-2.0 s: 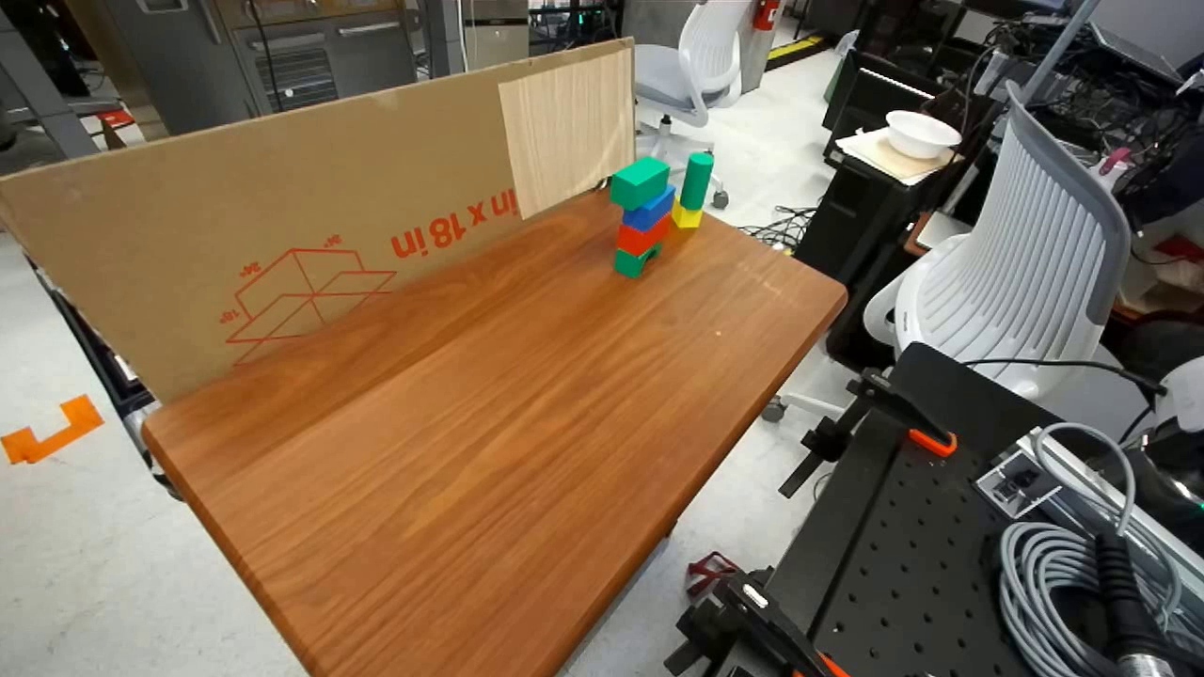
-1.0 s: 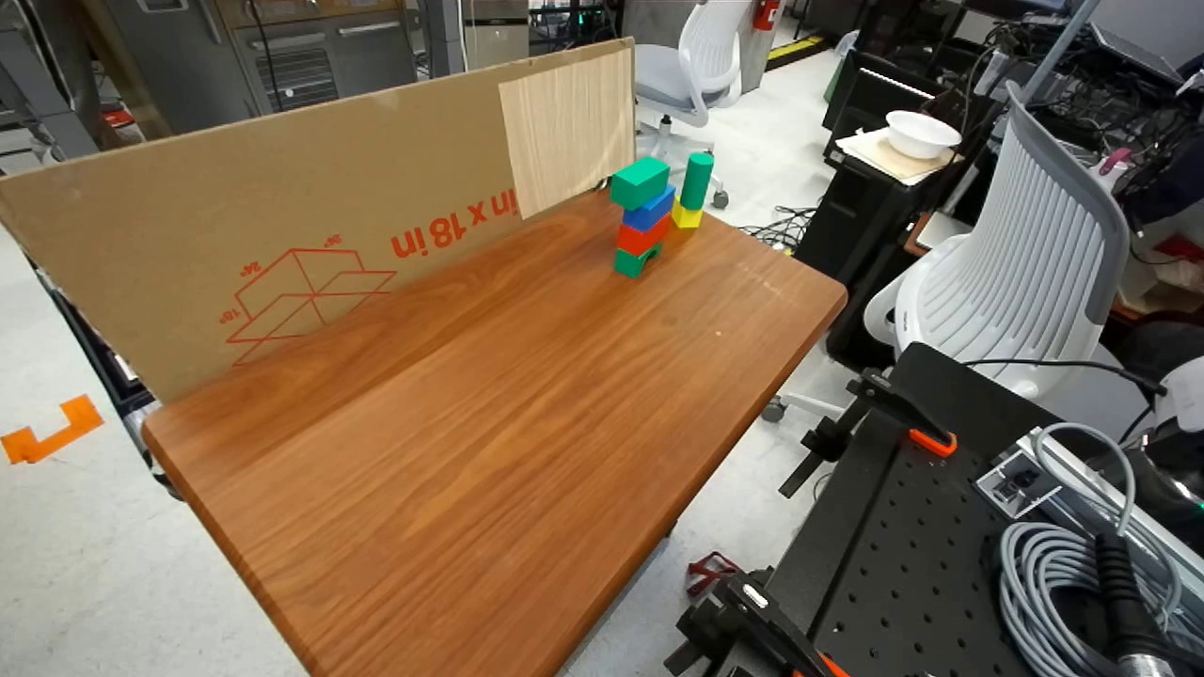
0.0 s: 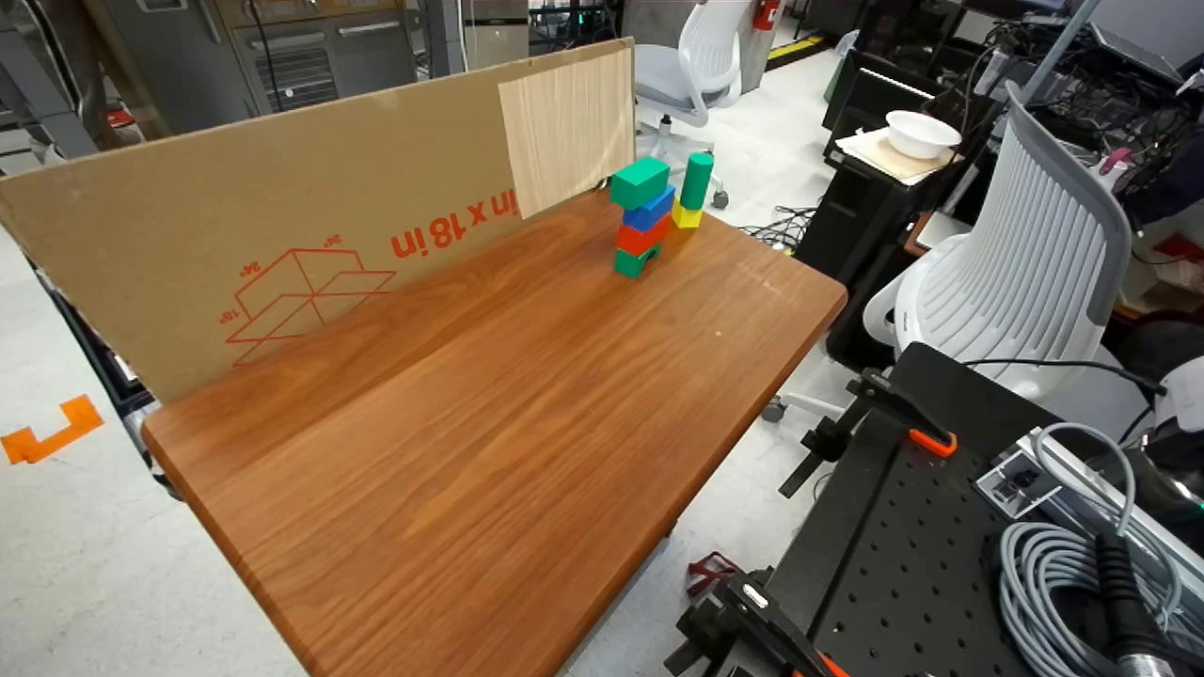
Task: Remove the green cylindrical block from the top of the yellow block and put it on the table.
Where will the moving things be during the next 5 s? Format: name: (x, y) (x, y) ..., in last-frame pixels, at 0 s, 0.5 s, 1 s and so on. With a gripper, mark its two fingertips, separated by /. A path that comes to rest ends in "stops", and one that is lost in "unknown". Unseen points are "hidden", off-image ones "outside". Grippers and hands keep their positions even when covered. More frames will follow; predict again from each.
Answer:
gripper: outside outside (881, 67)/(772, 56) (855, 121)/(753, 112) (822, 135)/(729, 126) (801, 115)/(719, 104) (776, 118)/(702, 113) (741, 130)/(674, 132) (729, 148)/(665, 153) (725, 154)/(662, 161) (722, 167)/(660, 175)

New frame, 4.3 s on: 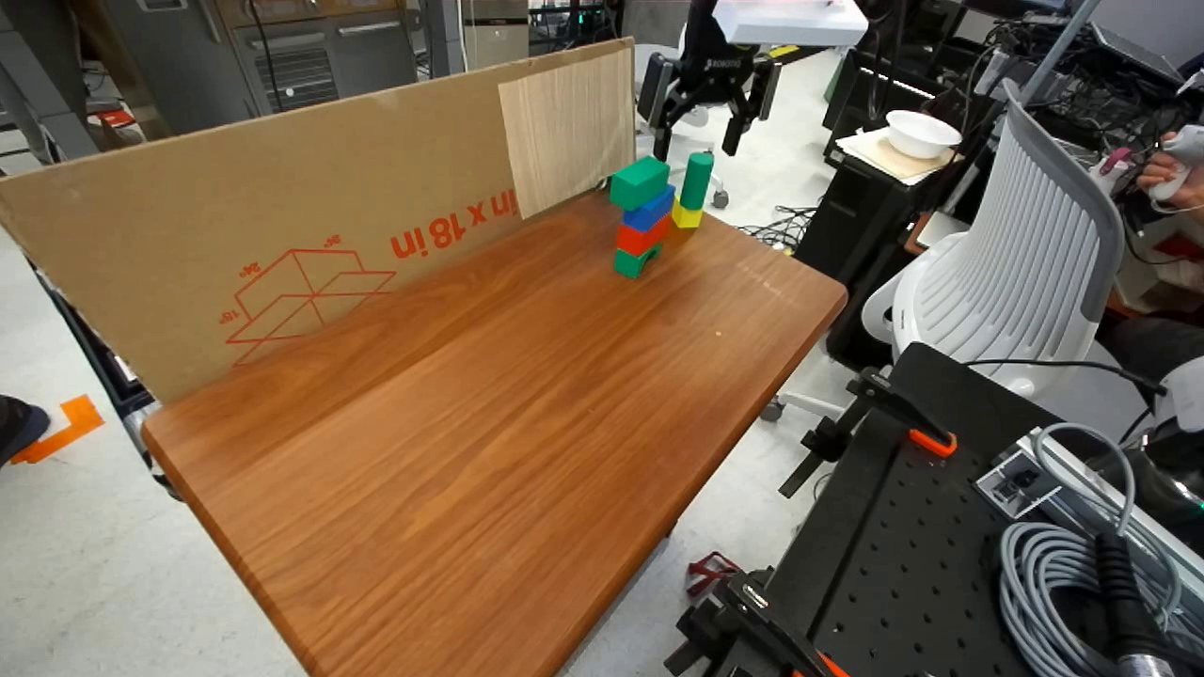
green cylindrical block: (696, 181) (691, 181) (687, 182) (682, 179) (678, 163) (674, 147) (633, 189) (552, 313) (549, 429) (540, 439) (536, 440)
gripper: (726, 153)/(663, 160) (724, 160)/(661, 168) (713, 180)/(660, 188) (684, 185)/(662, 188) (678, 134)/(654, 135) (704, 96)/(679, 99) (637, 214)/(607, 227) (565, 307)/(528, 327) (565, 420)/(529, 444) (558, 432)/(522, 454) (568, 414)/(497, 460)

